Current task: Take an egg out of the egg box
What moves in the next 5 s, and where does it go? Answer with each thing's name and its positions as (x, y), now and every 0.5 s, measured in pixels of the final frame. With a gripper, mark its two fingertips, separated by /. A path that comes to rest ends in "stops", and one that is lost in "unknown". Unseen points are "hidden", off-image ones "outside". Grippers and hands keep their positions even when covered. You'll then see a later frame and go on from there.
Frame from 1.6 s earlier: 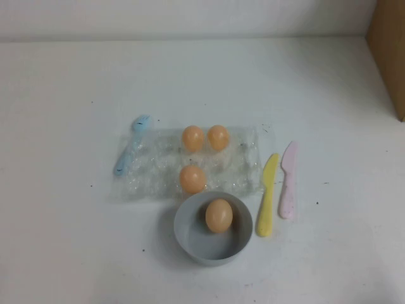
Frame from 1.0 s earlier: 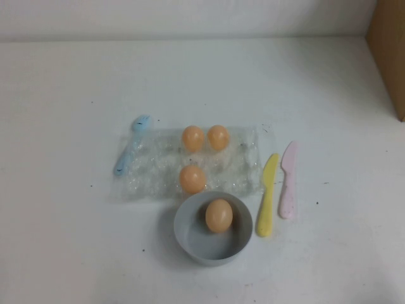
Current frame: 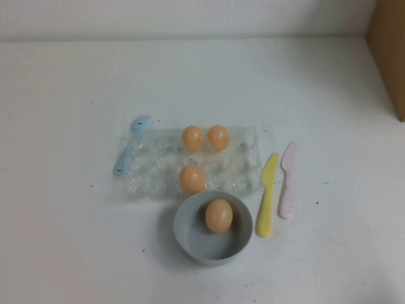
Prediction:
robot's left gripper: outside (37, 263)/(37, 263) (87, 191)/(87, 191) (128, 151)/(130, 160) (176, 137)/(178, 169) (190, 153)/(190, 182) (195, 158)/(195, 187) (196, 164)/(196, 185) (195, 165)/(196, 186) (191, 161)/(194, 189) (189, 156)/(192, 184)

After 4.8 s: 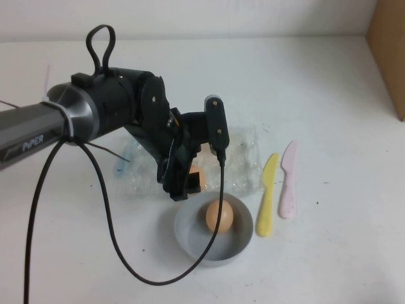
brown egg: (192, 179) (192, 181) (191, 182) (191, 183) (191, 181) (191, 180) (191, 180) (191, 180) (192, 181) (192, 181) (189, 167)
robot's left gripper: (191, 160)/(194, 188) (187, 160)/(191, 187) (188, 165)/(191, 189) (189, 171)/(190, 188) (189, 162)/(189, 170) (185, 154)/(187, 180) (189, 161)/(191, 187) (190, 163)/(192, 185) (192, 170)/(194, 191) (192, 171)/(194, 189) (189, 156)/(190, 176)

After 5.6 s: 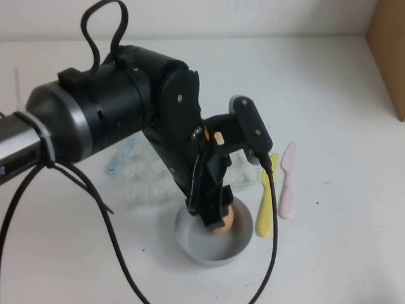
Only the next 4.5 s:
brown egg: (213, 199) (208, 216) (204, 232) (204, 243) (212, 246) (216, 246) (212, 247) stops
robot's left gripper: (211, 190)/(217, 211) (209, 203)/(216, 223) (206, 203)/(216, 228) (201, 179)/(208, 192) (160, 208)/(160, 208) (117, 203)/(117, 203) (85, 202)/(85, 202) outside outside outside

